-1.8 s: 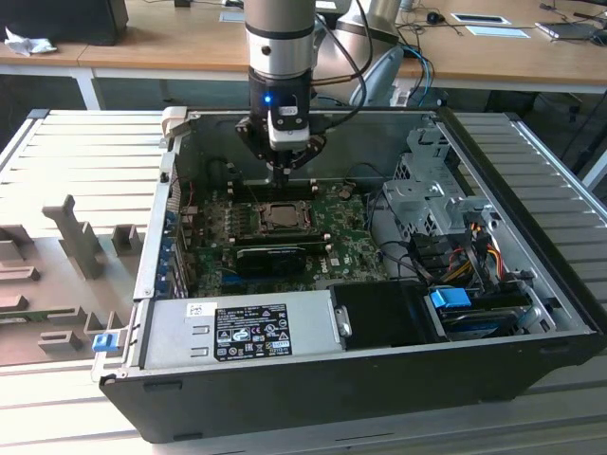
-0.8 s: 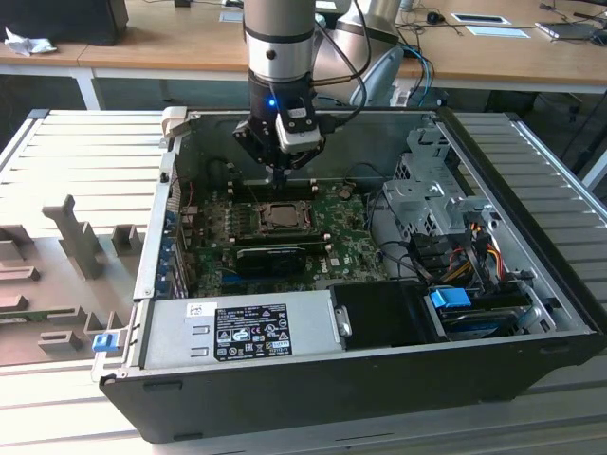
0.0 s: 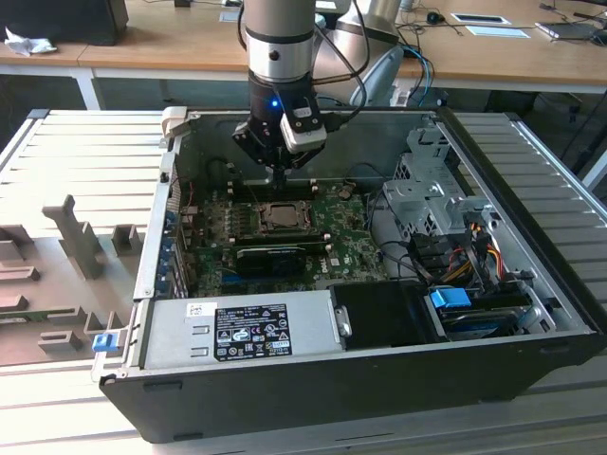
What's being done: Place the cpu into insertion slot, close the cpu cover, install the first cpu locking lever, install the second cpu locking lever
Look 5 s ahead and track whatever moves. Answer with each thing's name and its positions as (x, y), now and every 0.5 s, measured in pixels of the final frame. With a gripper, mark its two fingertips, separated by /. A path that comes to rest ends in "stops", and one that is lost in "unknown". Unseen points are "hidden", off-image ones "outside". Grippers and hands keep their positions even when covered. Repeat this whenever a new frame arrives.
gripper: (280, 193)/(280, 193) (280, 193)/(280, 193) (280, 193)/(279, 193) (279, 193)/(279, 193) (267, 195)/(266, 195) (263, 196)/(263, 196) (260, 196)/(260, 196) (257, 196)/(257, 196) (253, 196)/(253, 196) (248, 195)/(248, 195) (243, 192)/(242, 192)

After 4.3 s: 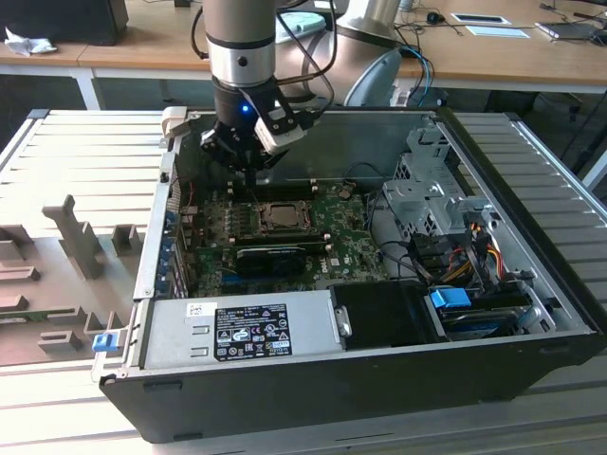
thin metal cpu locking lever: (254, 196) (254, 196) (254, 196) (254, 196) (254, 196) (255, 195) (257, 194) (259, 192) (268, 193) (278, 194) (278, 194)
gripper: (250, 196)/(250, 196) (245, 192)/(244, 192) (240, 193)/(240, 193) (236, 194)/(236, 194) (236, 191)/(236, 191) (240, 189)/(240, 189) (248, 188)/(248, 188) (256, 187)/(256, 187) stops

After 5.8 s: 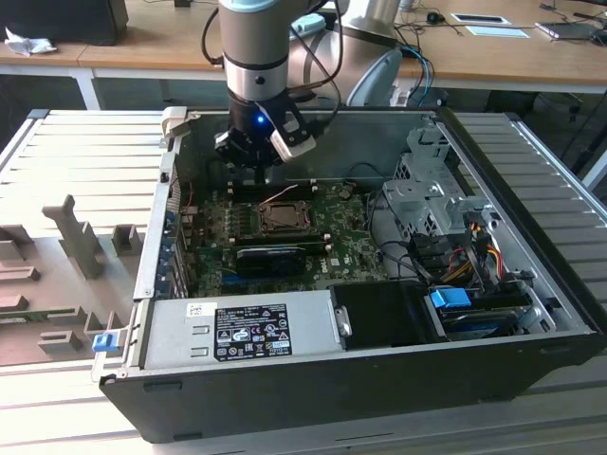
gripper: (260, 189)/(259, 189) (261, 192)/(261, 192) (263, 195)/(263, 195) (270, 197)/(270, 197) (276, 197)/(276, 197) (280, 198)/(279, 198) (282, 198)/(282, 198) stops

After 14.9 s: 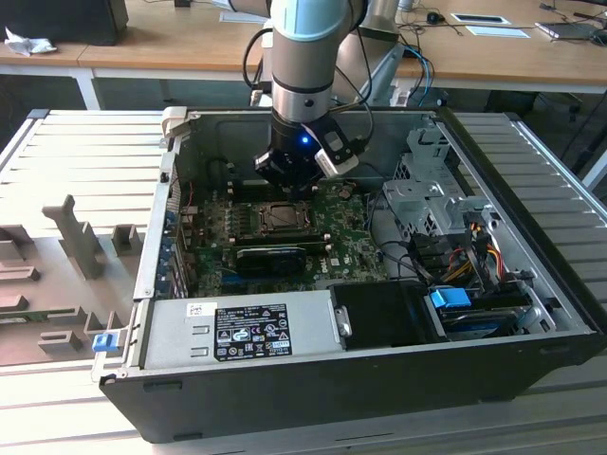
gripper: (294, 208)/(294, 208) (294, 209)/(294, 209) (295, 204)/(294, 204) (295, 202)/(295, 202) (296, 208)/(296, 208) (298, 219)/(297, 219) (299, 228)/(298, 228) (298, 231)/(297, 231) (297, 232)/(297, 232) (295, 234)/(295, 234) (287, 234)/(287, 234)

